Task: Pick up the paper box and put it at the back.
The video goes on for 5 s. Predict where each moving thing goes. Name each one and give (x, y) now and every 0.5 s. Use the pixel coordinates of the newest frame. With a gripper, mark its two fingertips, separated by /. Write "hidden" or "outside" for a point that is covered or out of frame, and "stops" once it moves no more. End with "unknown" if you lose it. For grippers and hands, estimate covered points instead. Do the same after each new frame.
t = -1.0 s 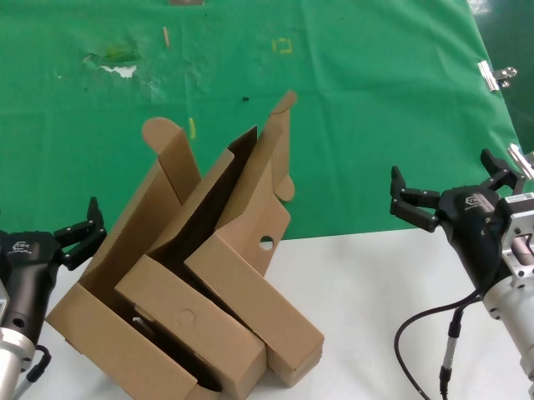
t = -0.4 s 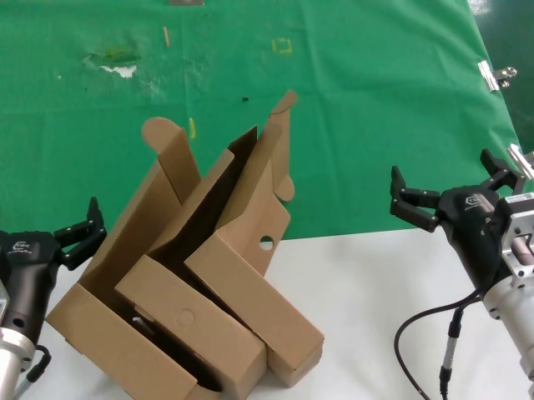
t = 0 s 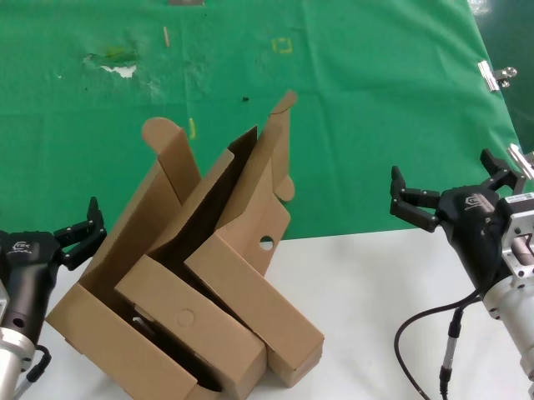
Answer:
brown cardboard box with open lid: (258, 254) (258, 254) (258, 254) (258, 254) (258, 254) (258, 254) (266, 247) (320, 200) (407, 118) (407, 113) (396, 118)
robot's left gripper: outside/(90, 203) outside/(90, 203) outside/(88, 202) (9, 199)/(80, 197) (26, 194)/(66, 193) (41, 191)/(53, 191) stops
robot's right gripper: (397, 170)/(484, 154) (396, 170)/(483, 152) (406, 190)/(482, 139) (394, 398)/(409, 305) outside/(346, 342) outside/(312, 347) (295, 390)/(296, 358) (308, 335)/(310, 323) (389, 224)/(391, 219) (395, 206)/(396, 203) (401, 212)/(402, 208)

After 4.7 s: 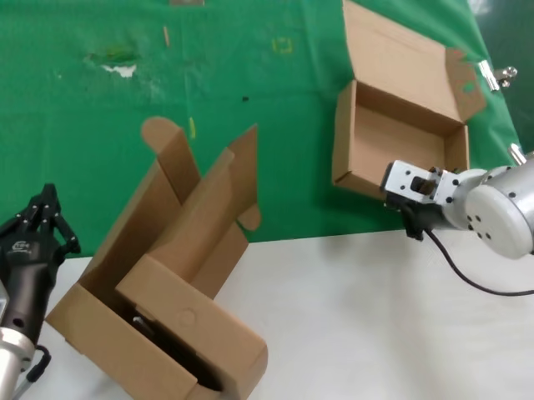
brown cardboard box with open lid: (406, 111) (390, 123) (385, 130) (383, 136) stops
robot's left gripper: (44, 191)/(50, 191) (44, 191)/(50, 191) (44, 191)/(50, 191) (44, 191)/(50, 191) (44, 191)/(50, 191) (44, 191)/(50, 191) (43, 191)/(51, 191) (33, 192)/(61, 192) (18, 196)/(73, 194) outside/(86, 200) outside/(90, 203)
robot's right gripper: (402, 208)/(403, 204) (399, 216)/(400, 212) (399, 212)/(400, 206) (400, 213)/(401, 198) (421, 208)/(425, 167) (467, 155)/(519, 83) (473, 126)/outside (414, 136)/(493, 62) (384, 137)/(467, 73) (381, 139)/(470, 93) (396, 157)/(485, 132)

